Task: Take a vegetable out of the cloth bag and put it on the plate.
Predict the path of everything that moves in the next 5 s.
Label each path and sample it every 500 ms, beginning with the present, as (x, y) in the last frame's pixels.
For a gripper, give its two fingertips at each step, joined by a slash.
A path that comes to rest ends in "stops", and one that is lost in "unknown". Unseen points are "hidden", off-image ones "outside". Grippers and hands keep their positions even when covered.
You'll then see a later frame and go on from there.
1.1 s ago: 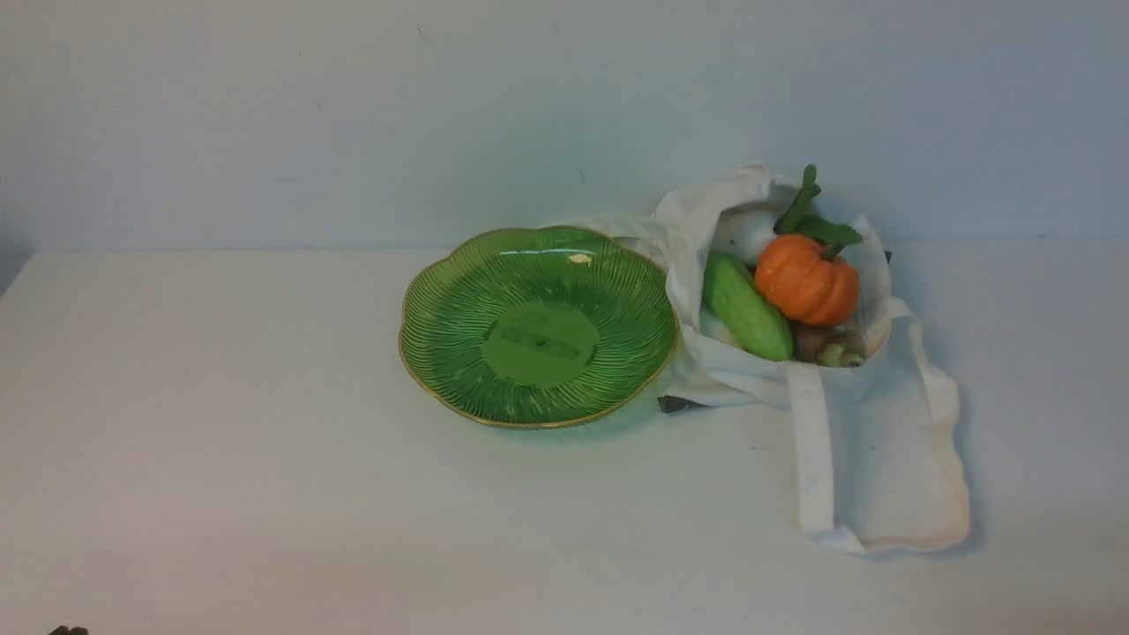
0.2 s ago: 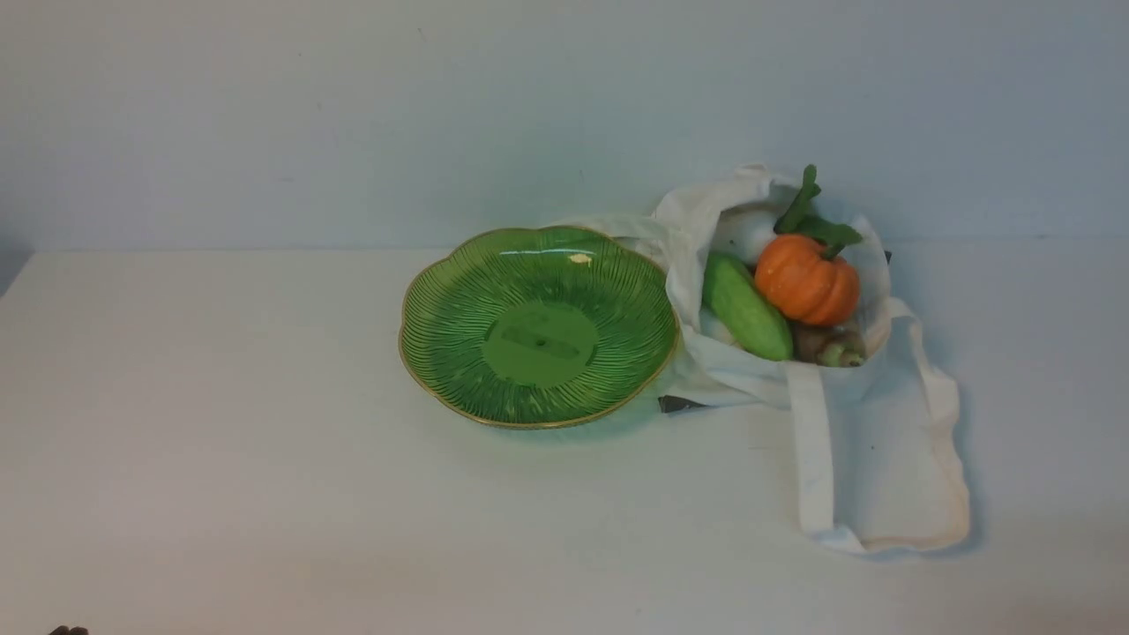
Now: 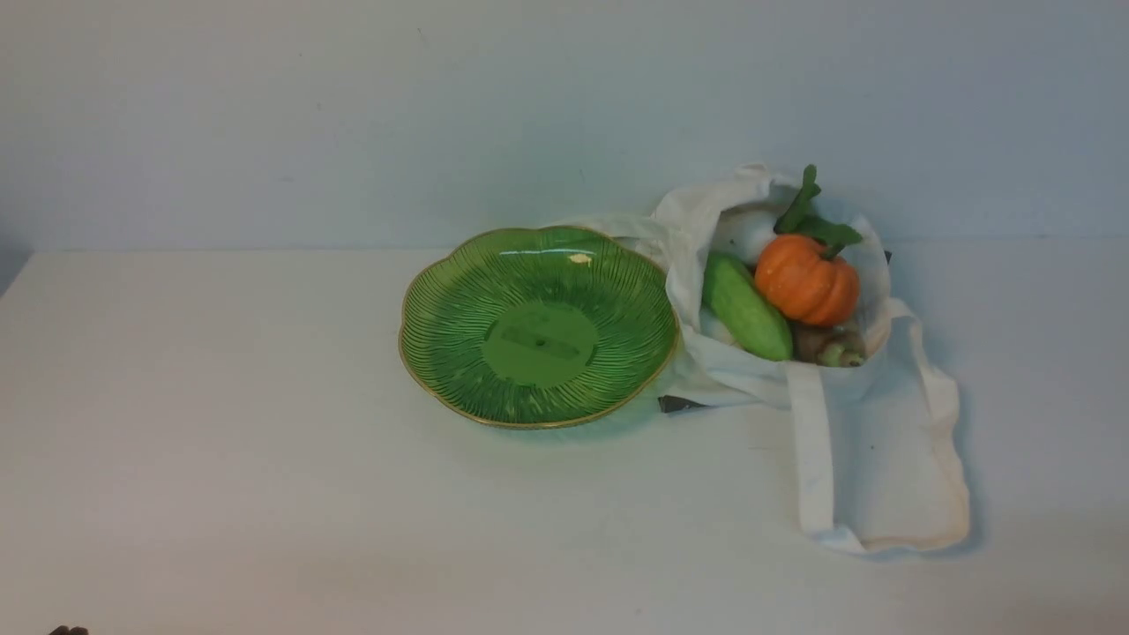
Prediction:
small orange pumpkin: (806, 280) (806, 280) (806, 280) (806, 280) (806, 280) (799, 278) (786, 271) (759, 270) (674, 269) (589, 268) (553, 300)
robot's right gripper: outside outside outside outside (989, 319)/(991, 319) (827, 271)/(888, 280) (765, 275)/(833, 276) (786, 274)/(844, 269) (598, 254)/(660, 233) (565, 300)/(632, 272) (564, 236)/(640, 204)

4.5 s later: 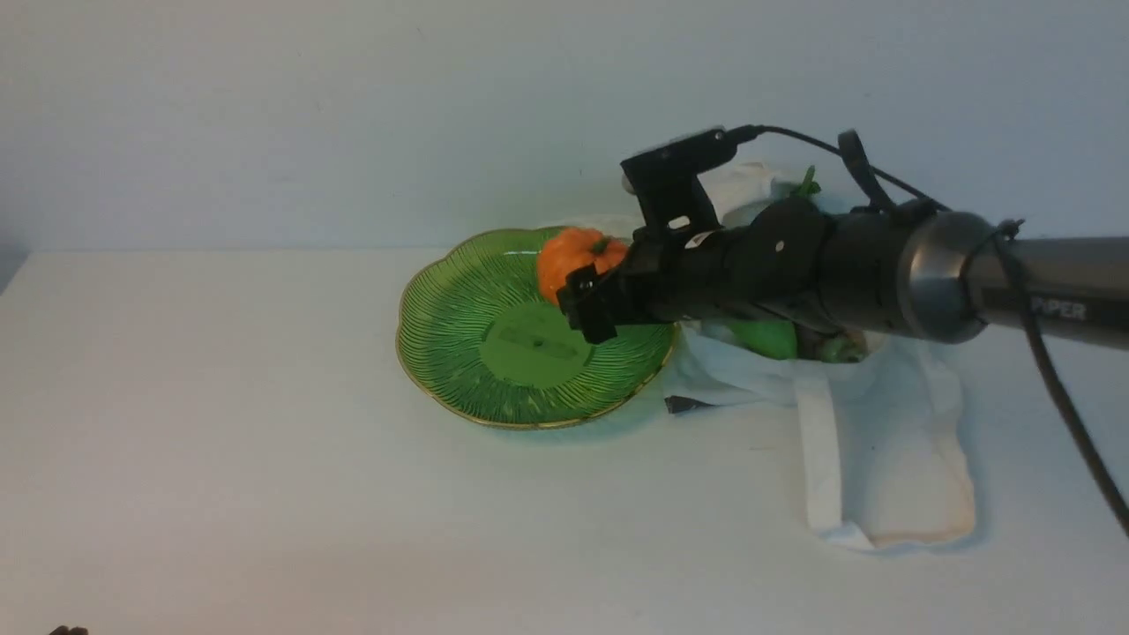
small orange pumpkin: (584, 268) (550, 302) (517, 336) (483, 370) stops
robot's right gripper: (564, 299)/(633, 270) (569, 219)/(645, 187) outside outside outside outside outside outside stops

